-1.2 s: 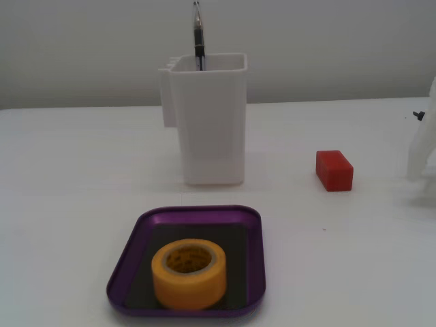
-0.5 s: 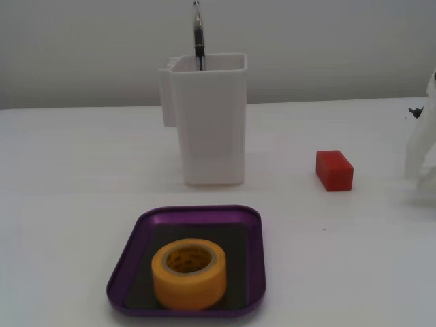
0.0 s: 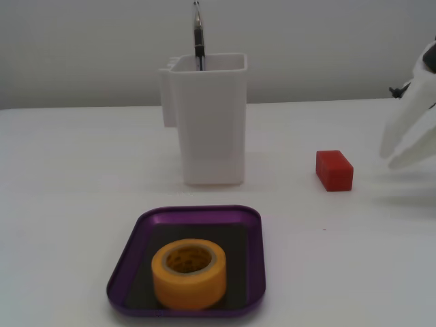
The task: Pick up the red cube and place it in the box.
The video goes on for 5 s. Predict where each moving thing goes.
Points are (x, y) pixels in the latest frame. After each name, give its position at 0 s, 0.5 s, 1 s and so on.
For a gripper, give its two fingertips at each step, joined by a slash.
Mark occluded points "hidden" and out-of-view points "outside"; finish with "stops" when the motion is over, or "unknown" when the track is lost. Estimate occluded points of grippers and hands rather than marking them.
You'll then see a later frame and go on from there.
red cube: (334, 170) (334, 170) (334, 170) (339, 166) (353, 156) (388, 134) (386, 126) (304, 168) (251, 210) (233, 225) (224, 234)
white robot gripper: (384, 157)/(391, 167) (355, 154)/(383, 163) (326, 151)/(375, 159) (315, 151)/(372, 155) (331, 154)/(376, 154) (362, 142)/(401, 141) (354, 134)/(402, 133) (273, 172)/(330, 168) (227, 211)/(274, 218) (206, 217)/(259, 225) (191, 215)/(255, 222)

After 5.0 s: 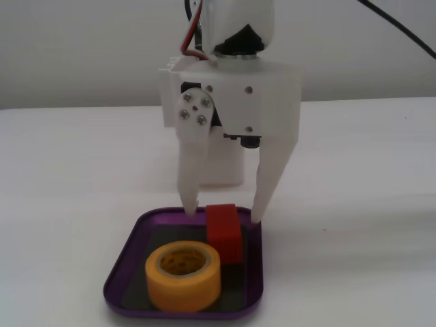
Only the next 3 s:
white robot gripper: (191, 215)/(255, 222) (184, 134)/(259, 138) (259, 130)/(326, 144) (334, 127)/(393, 150) (375, 136)/(427, 168) (369, 153)/(418, 189) (369, 153)/(417, 189)

